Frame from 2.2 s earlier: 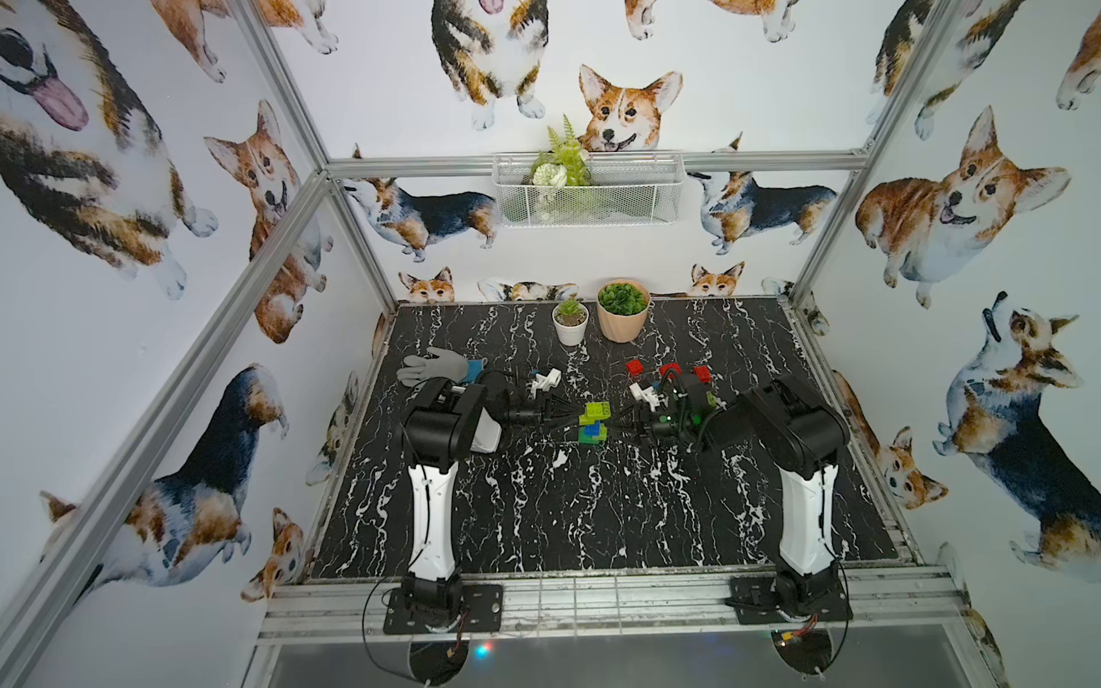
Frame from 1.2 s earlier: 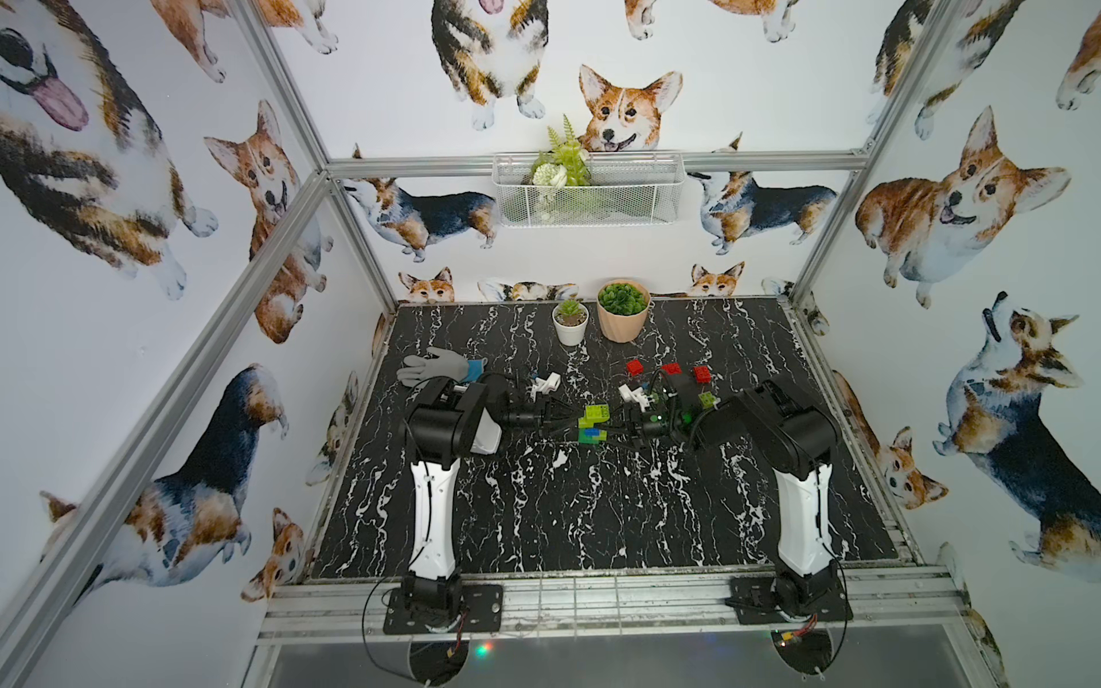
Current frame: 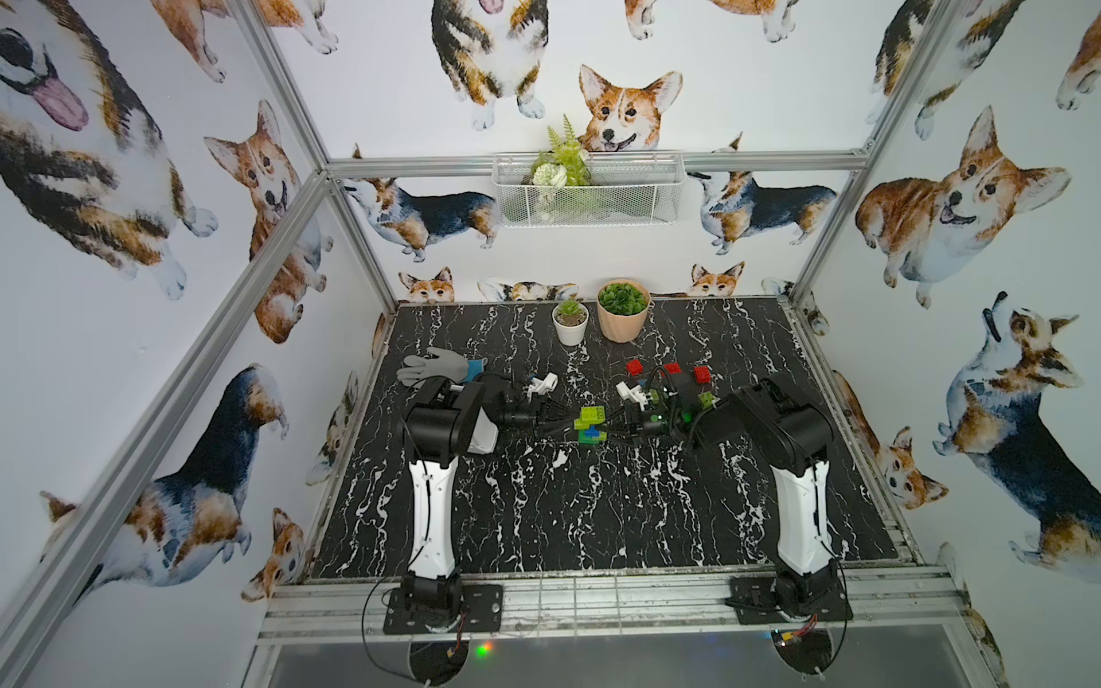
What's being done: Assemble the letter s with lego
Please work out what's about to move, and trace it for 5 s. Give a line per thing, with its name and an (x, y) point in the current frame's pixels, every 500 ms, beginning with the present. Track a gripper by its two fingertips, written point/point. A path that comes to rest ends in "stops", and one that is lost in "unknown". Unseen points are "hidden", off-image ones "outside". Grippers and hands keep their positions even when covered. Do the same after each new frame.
left gripper: (578, 428)/(578, 418) (582, 430)/(582, 419) (583, 430)/(583, 420) (582, 430)/(582, 420) (580, 431)/(581, 418) (578, 433)/(580, 416) (572, 431)/(575, 410) (560, 417)/(563, 398) (546, 407)/(548, 388) stops

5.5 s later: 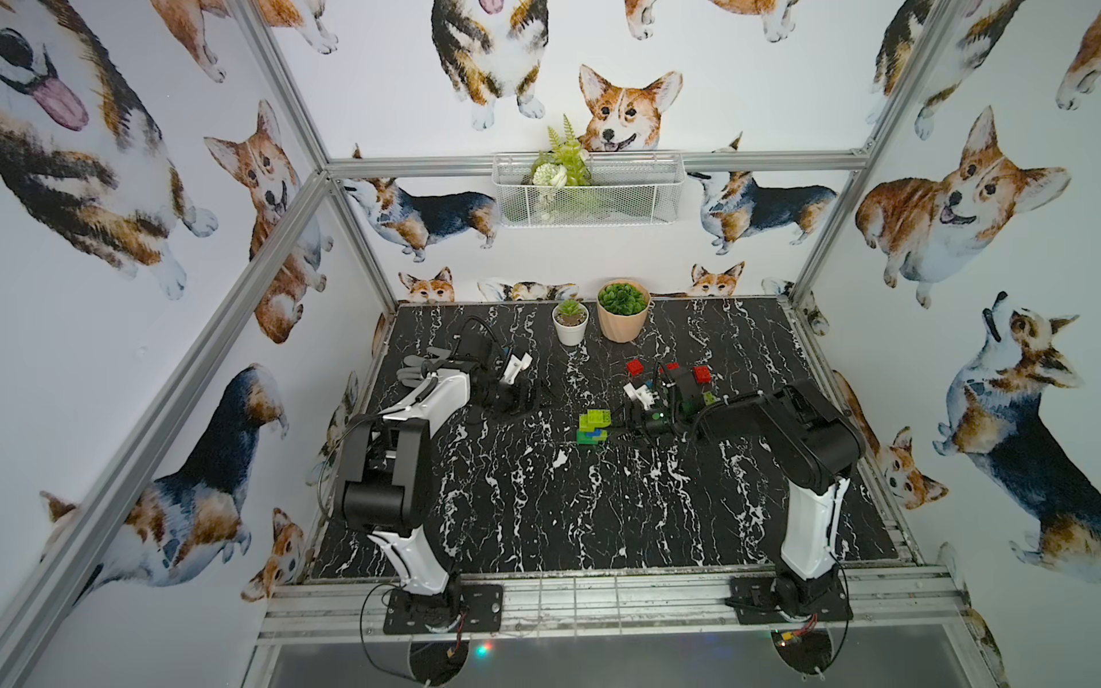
lime stepped lego piece: (595, 420) (592, 420) (592, 420) (592, 420) (591, 420) (590, 421) (589, 422) (584, 425) (580, 427) (572, 434) (567, 436)
green, lime and blue lego stack: (590, 435) (590, 435) (590, 435) (590, 435) (590, 435) (590, 435) (589, 437) (582, 445) (575, 453) (568, 462) (564, 463)
right gripper: (609, 430)/(609, 416) (607, 432)/(607, 415) (627, 433)/(627, 415) (634, 437)/(634, 419) (606, 443)/(606, 427) (600, 442)/(600, 429) (596, 443)/(597, 431) (590, 445)/(590, 434) (584, 448)/(583, 437) (577, 454)/(575, 444) (573, 454)/(569, 446)

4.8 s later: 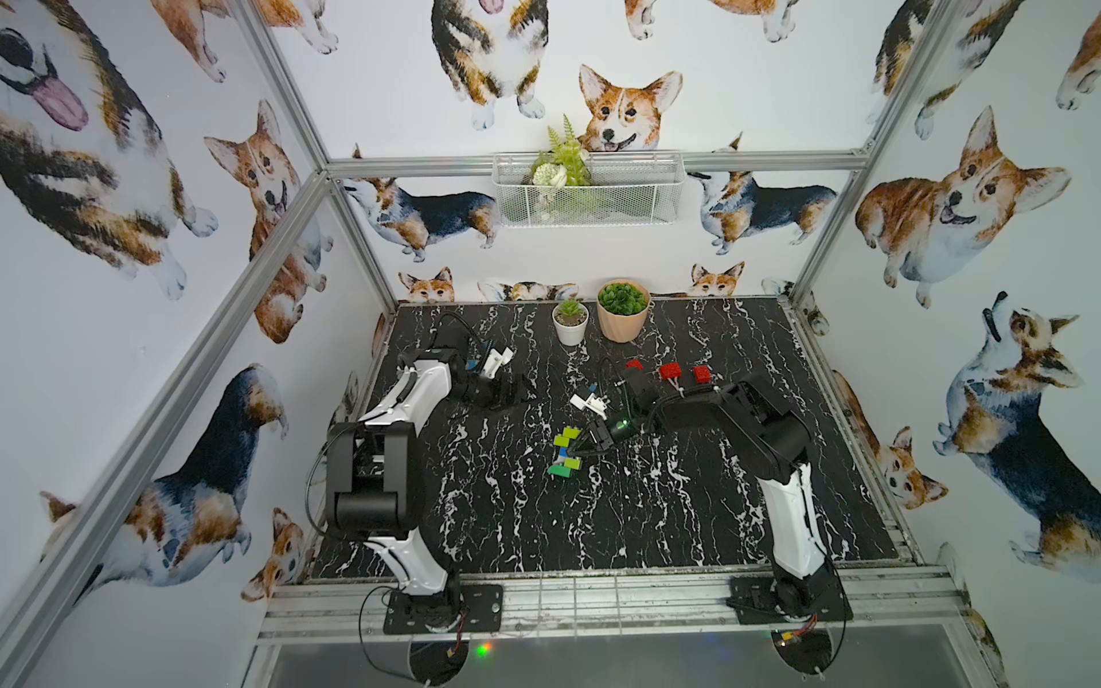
green, lime and blue lego stack: (564, 464) (564, 461) (569, 453) (573, 445) stops
right gripper: (573, 456)/(569, 447) (573, 452)/(569, 444) (581, 439)/(575, 428) (588, 425)/(580, 413) (606, 417)/(599, 403) (631, 407)/(625, 392) (661, 395)/(654, 380) (680, 385)/(671, 372) (679, 380)/(671, 368) (674, 379)/(669, 367) (668, 378)/(665, 366)

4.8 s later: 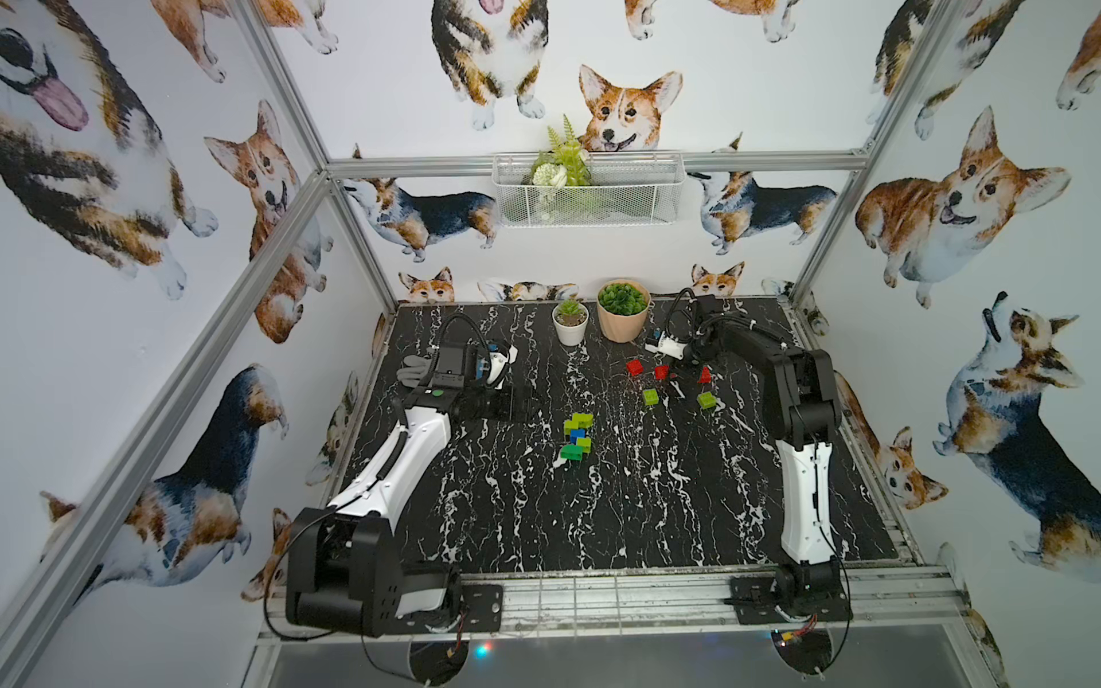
long red lego brick: (664, 372) (657, 372) (659, 368) (653, 389) (640, 431) (638, 441) stops
right gripper: (671, 378)/(667, 366) (664, 378)/(661, 366) (666, 375)/(663, 363) (661, 396)/(657, 384) (649, 437)/(646, 425) (648, 447)/(646, 434) (654, 443)/(650, 426) (664, 417)/(657, 403) (658, 408)/(653, 393) stops

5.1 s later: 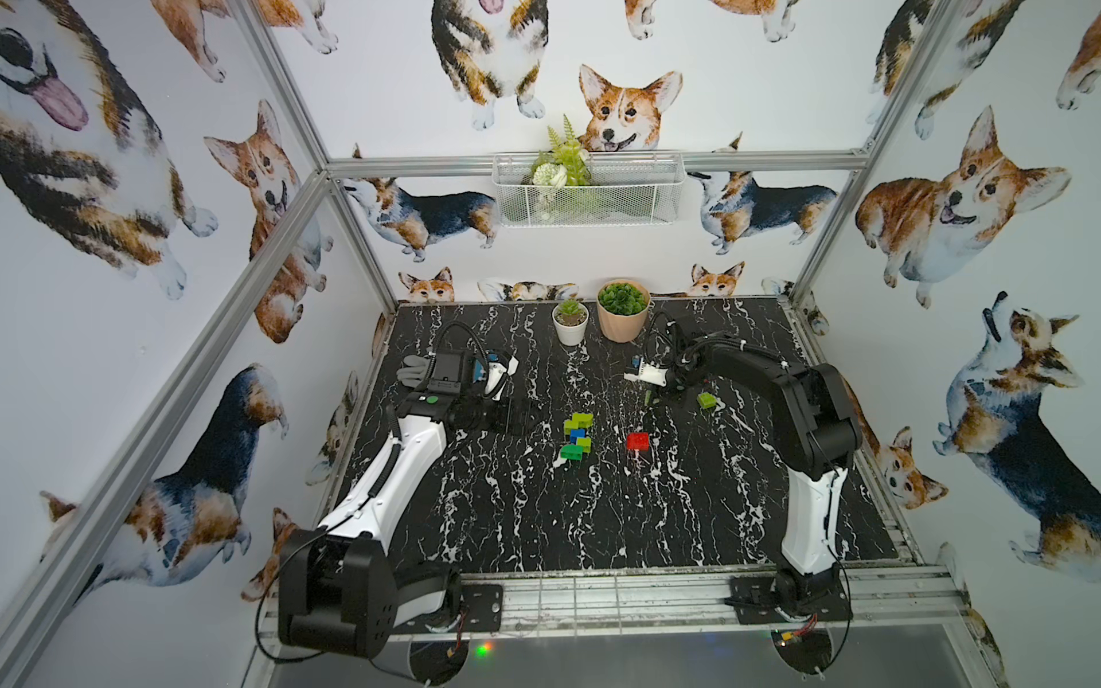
small lime lego brick: (652, 397) (650, 432) stops
right gripper: (655, 404)/(654, 392) (654, 439)/(652, 427) (653, 441)/(651, 429) (651, 443)/(650, 431) (650, 444)/(649, 432) (653, 444)/(650, 429) (687, 430)/(681, 416) (703, 418)/(696, 403) (709, 410)/(702, 395) (701, 412)/(696, 398) (694, 412)/(689, 398)

